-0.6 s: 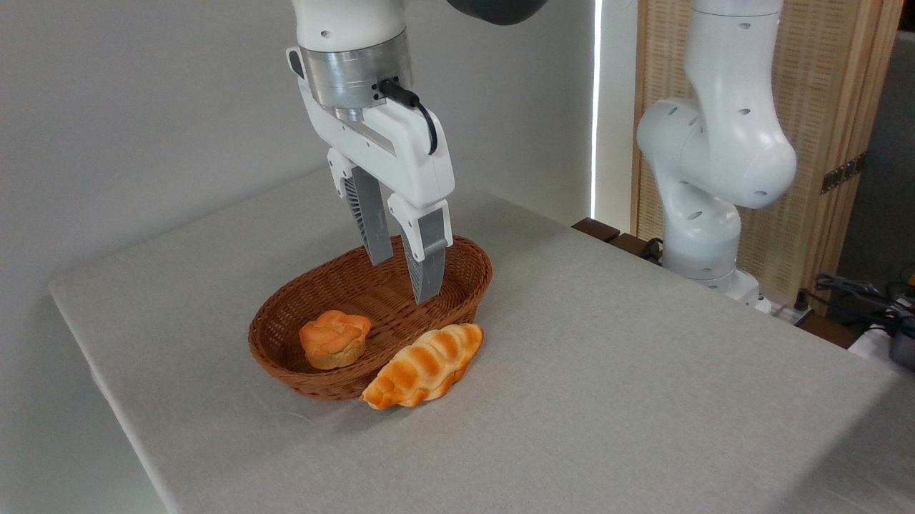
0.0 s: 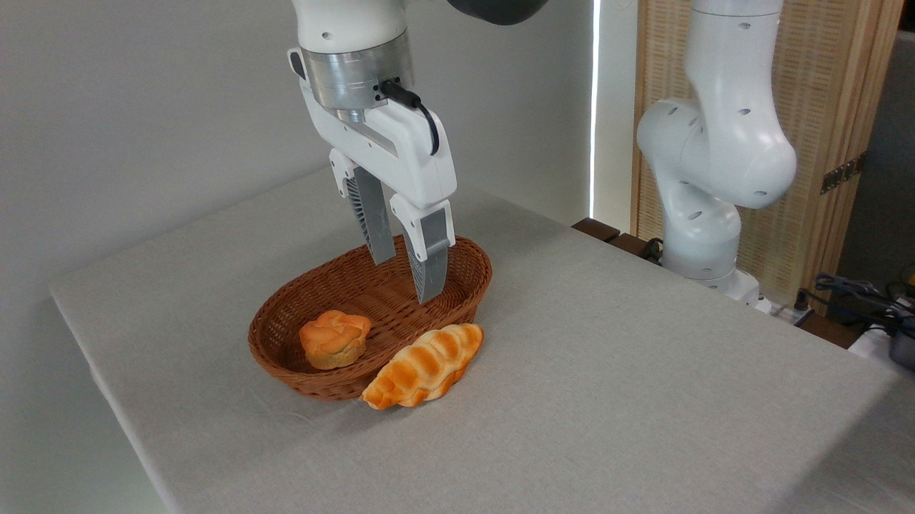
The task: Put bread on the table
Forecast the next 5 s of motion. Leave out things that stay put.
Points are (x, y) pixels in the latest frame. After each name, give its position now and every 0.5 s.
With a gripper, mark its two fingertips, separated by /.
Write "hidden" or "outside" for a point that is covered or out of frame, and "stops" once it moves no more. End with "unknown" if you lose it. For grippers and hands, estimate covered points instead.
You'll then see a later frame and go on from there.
round golden bread bun: (335, 338) (335, 338) (335, 338) (335, 338) (335, 338) (335, 338) (335, 338) (335, 338) (334, 326) (347, 309) (411, 349)
robot gripper: (385, 260)/(430, 300) (387, 261)/(433, 300) (388, 261)/(436, 300) (391, 260)/(438, 298) (379, 261)/(419, 300) (351, 283)/(376, 317) (339, 318)/(353, 346) (339, 332)/(349, 357) (338, 319)/(346, 339) (348, 298)/(362, 321) (403, 330)/(440, 360)

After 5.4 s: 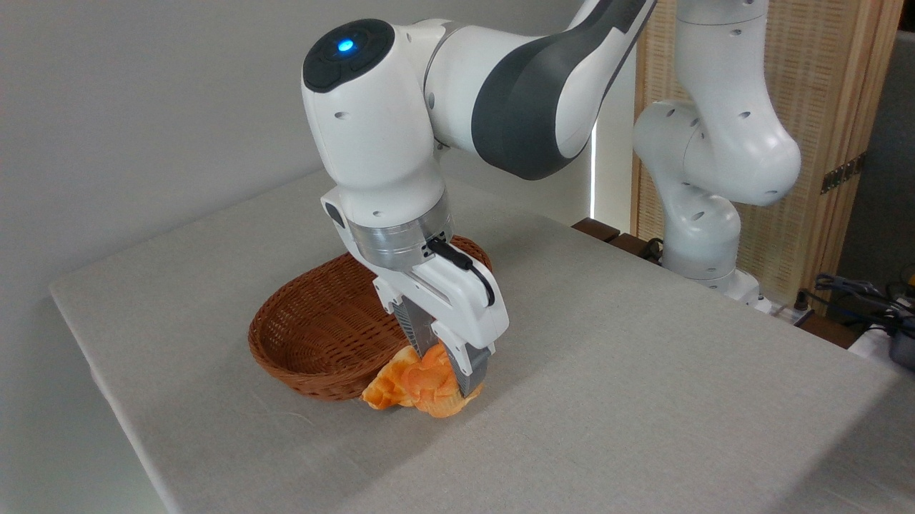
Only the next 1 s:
round golden bread bun: (445, 378) (456, 402) (468, 426)
robot gripper: (429, 357)/(473, 391) (398, 331)/(443, 370) (366, 305)/(412, 348)

